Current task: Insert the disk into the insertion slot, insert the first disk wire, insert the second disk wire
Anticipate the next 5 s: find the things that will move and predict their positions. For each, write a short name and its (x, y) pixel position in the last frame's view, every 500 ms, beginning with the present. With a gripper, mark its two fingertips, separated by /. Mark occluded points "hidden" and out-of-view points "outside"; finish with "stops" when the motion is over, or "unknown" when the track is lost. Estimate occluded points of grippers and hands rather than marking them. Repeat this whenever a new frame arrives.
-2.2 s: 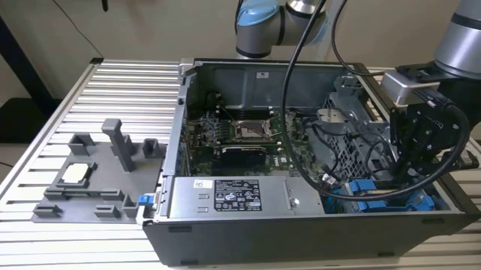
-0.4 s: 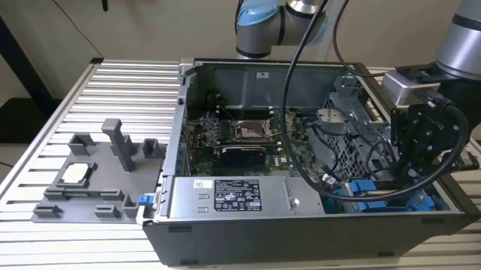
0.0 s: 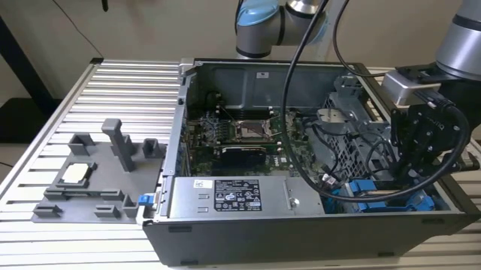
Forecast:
gripper: (401, 176)/(405, 180) (401, 175)/(405, 180) (403, 173)/(407, 178) (403, 174)/(407, 179) (402, 174)/(406, 179) (401, 175)/(405, 179) (401, 175)/(404, 179) (399, 177)/(402, 182) (398, 177)/(402, 182) (398, 174)/(404, 182) (405, 166)/(412, 174)

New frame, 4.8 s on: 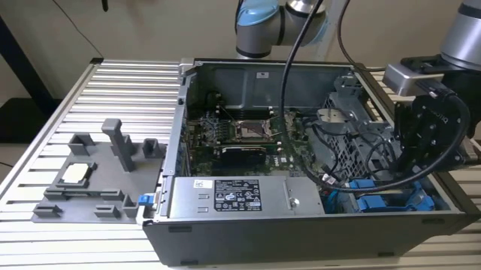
gripper: (402, 170)/(409, 178) (410, 161)/(417, 169) (410, 159)/(417, 167) (405, 152)/(411, 160) (401, 145)/(407, 153) (401, 141)/(407, 149) (400, 141)/(406, 149) (399, 140)/(404, 149) stops

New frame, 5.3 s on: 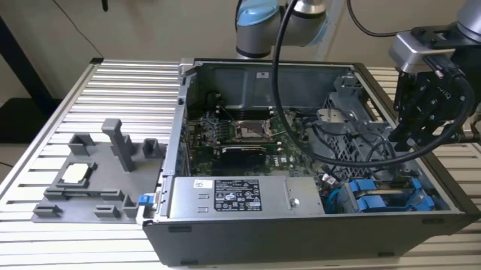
gripper: (396, 139)/(402, 148) (396, 139)/(401, 148) (394, 139)/(399, 148) (386, 139)/(391, 148) (381, 139)/(386, 148) (378, 139)/(383, 148) (377, 139)/(382, 148) (377, 139)/(381, 148) (371, 134)/(375, 143) (366, 132)/(370, 140) (364, 130)/(369, 139)

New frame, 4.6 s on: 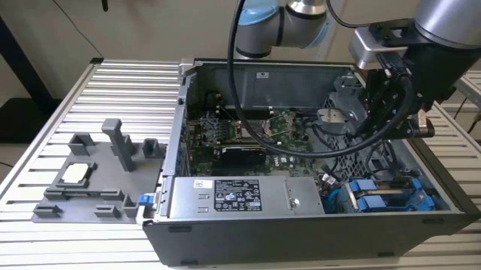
long black disk wire: (328, 140) (328, 140) (328, 140) (328, 140) (328, 140) (328, 140) (331, 140) (331, 140) (331, 141) (335, 143) (340, 145)
gripper: (366, 131)/(370, 140) (364, 129)/(368, 138) (361, 128)/(365, 137) (356, 129)/(360, 138) (353, 131)/(357, 140) (353, 131)/(357, 140) (354, 134)/(355, 137) (354, 134)/(355, 137) (354, 135)/(355, 138) (358, 139)/(360, 142) (364, 144)/(365, 148)

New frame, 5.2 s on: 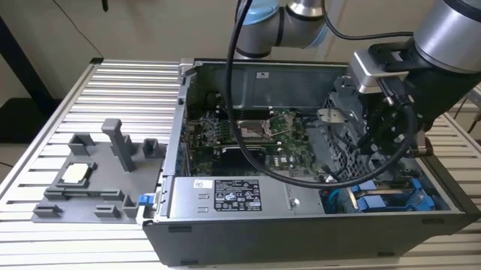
long black disk wire: (342, 146) (348, 148) (353, 150) (357, 151) (359, 152) (360, 153) stops
gripper: (366, 147)/(367, 150) (371, 155)/(373, 158) (379, 162)/(380, 166) (383, 167)/(385, 170) (385, 169)/(387, 173) (388, 170)/(390, 174) (390, 172)/(392, 175) (391, 173)/(393, 177) stops

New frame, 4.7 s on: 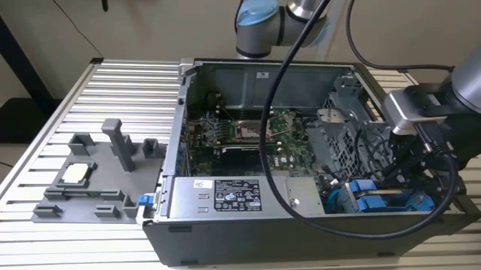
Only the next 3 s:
gripper: (391, 175)/(393, 178) (390, 176)/(392, 180) (390, 177)/(391, 181) (389, 176)/(392, 182) (391, 171)/(395, 180) (398, 162)/(402, 171) (404, 155)/(409, 163)

